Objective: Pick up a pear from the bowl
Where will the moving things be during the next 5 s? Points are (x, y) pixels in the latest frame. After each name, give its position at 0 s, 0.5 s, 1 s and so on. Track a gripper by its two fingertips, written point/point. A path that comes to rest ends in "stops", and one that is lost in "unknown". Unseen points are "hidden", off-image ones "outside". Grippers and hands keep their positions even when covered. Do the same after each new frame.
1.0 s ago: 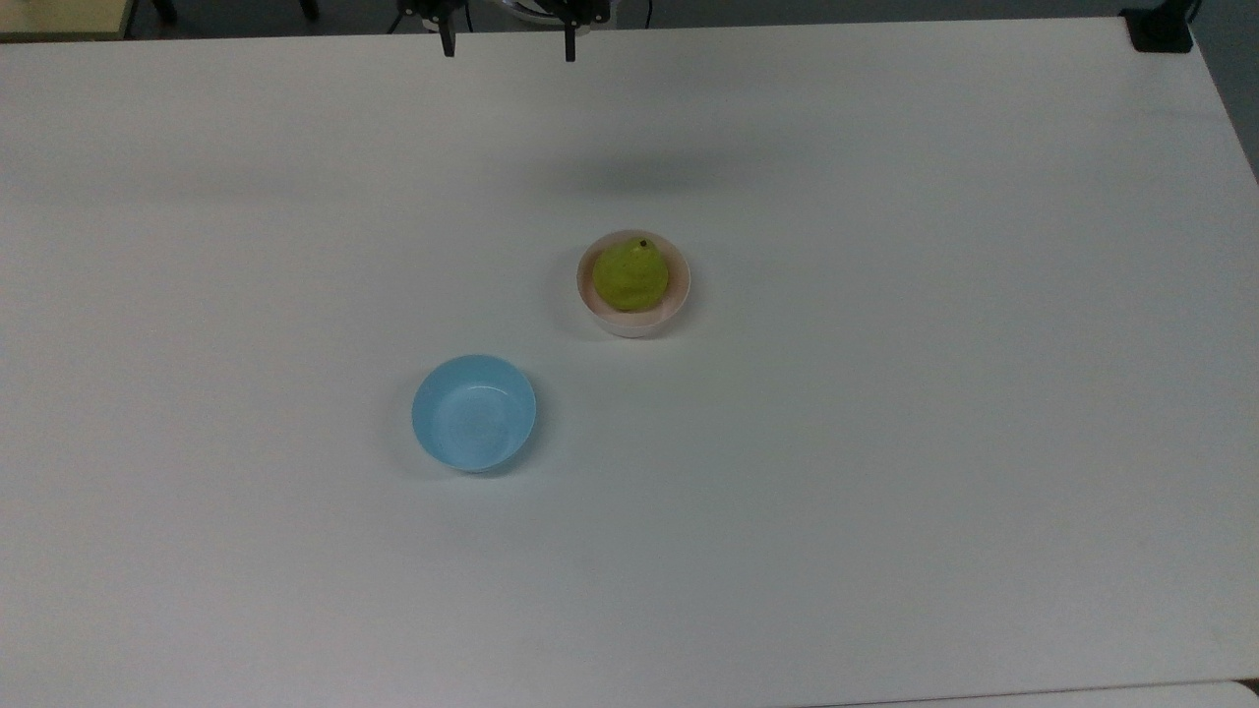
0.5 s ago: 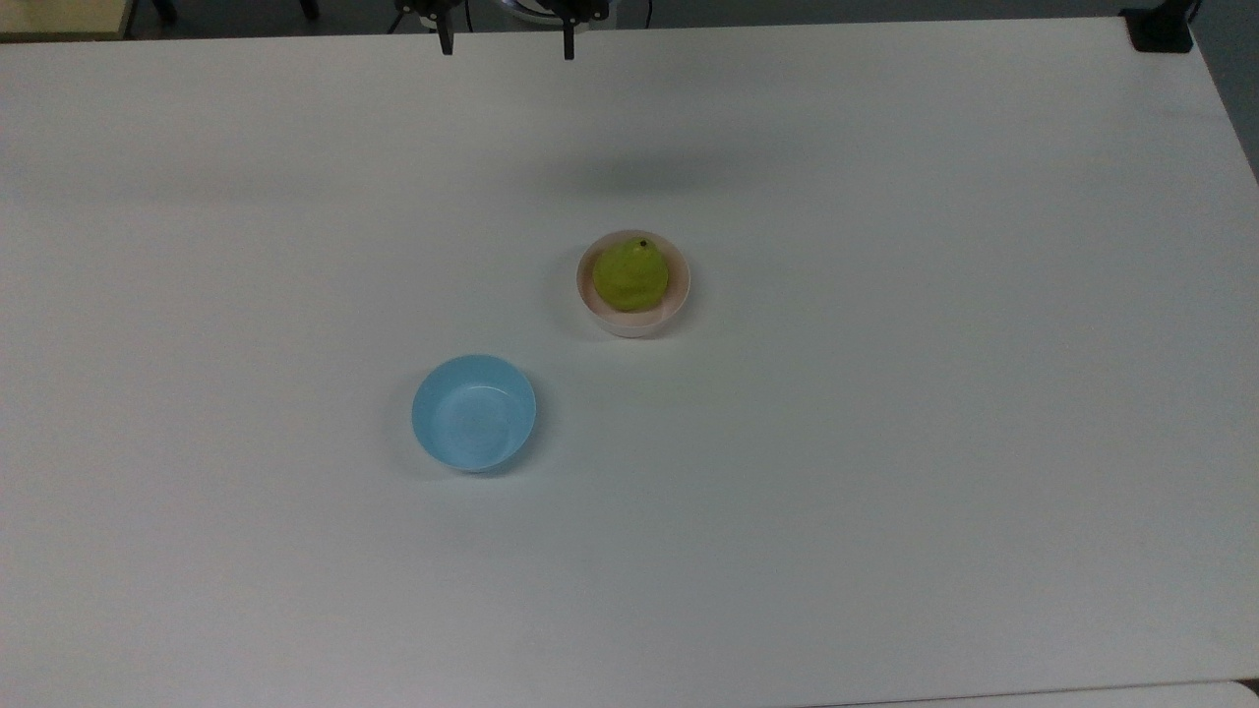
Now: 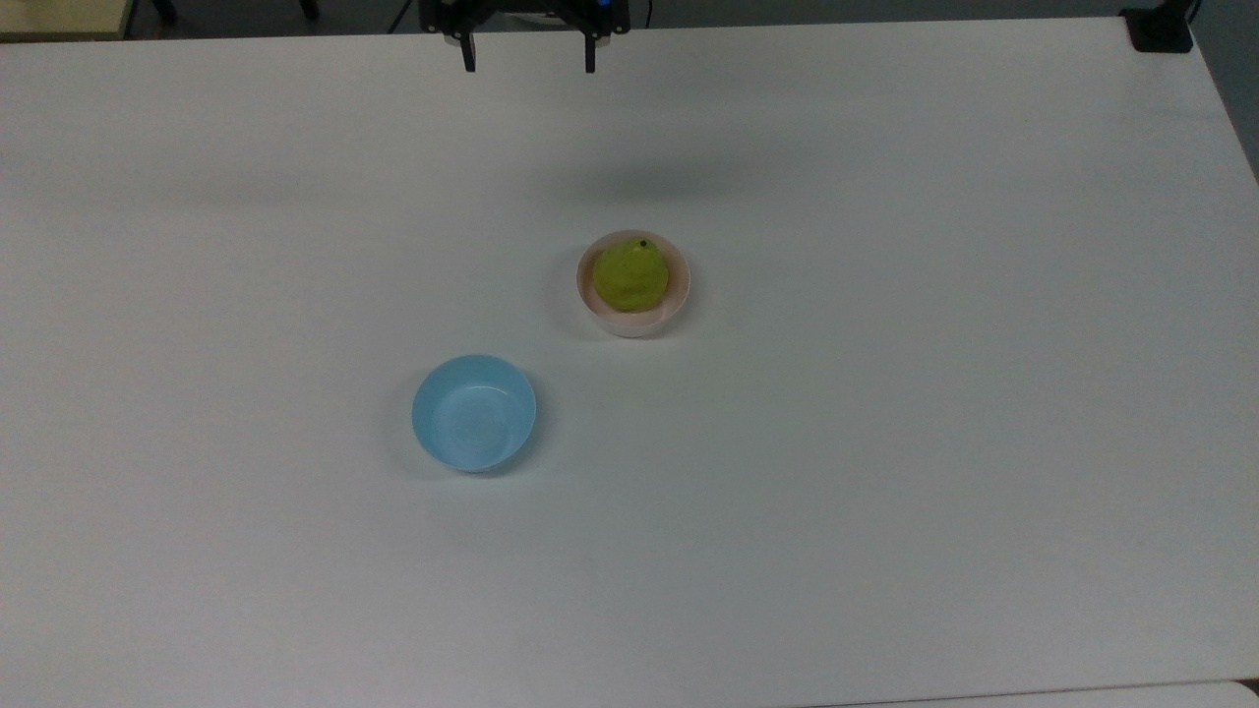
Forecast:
green pear: (632, 275) (632, 275) (632, 275) (632, 276) (632, 277) (632, 276) (635, 260) (624, 206) (524, 201) (390, 256) (397, 290)
black two-finger gripper: (470, 71)/(590, 73) (549, 146)/(656, 134) (589, 214)/(687, 196) (597, 254)/(684, 236) (599, 273)/(672, 258) (600, 280)/(667, 267) (600, 268)/(673, 254) (587, 213)/(666, 200) (484, 205)/(567, 202) (347, 254)/(427, 259) (353, 287)/(432, 291)

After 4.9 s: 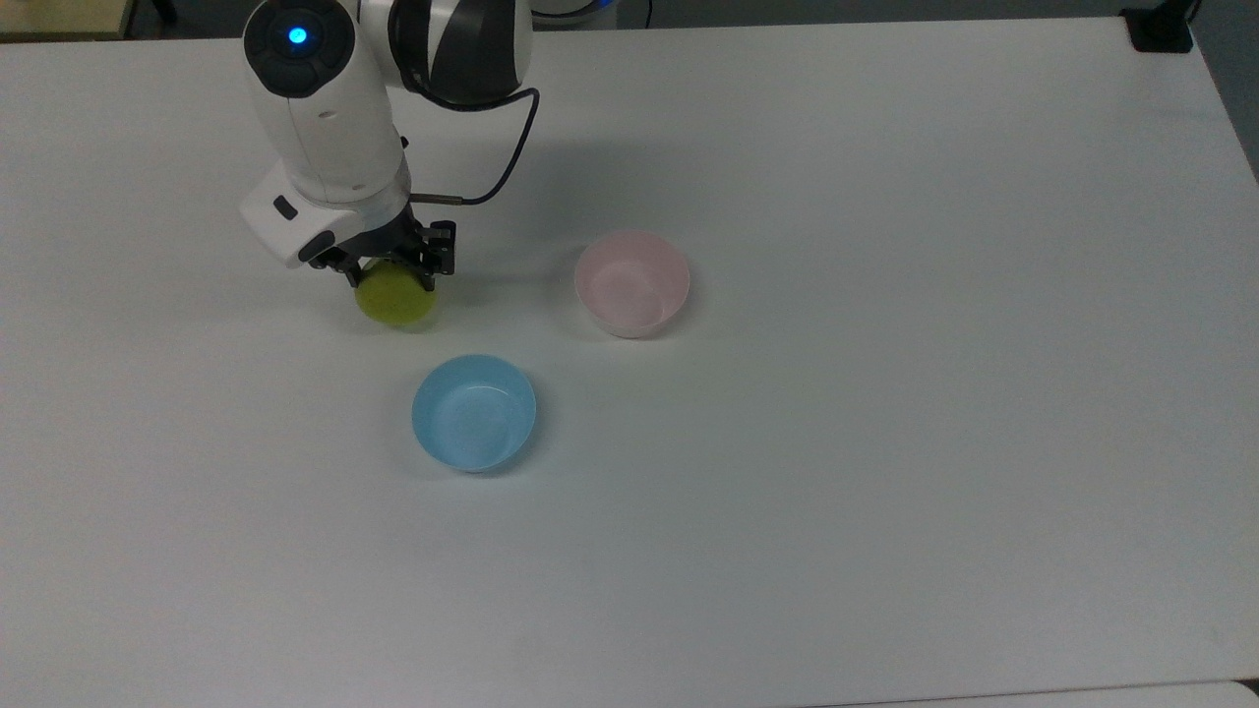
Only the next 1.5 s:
black two-finger gripper: (354, 287)/(431, 291) (343, 285)/(438, 291) (327, 242)/(435, 248) (405, 155)/(521, 165)

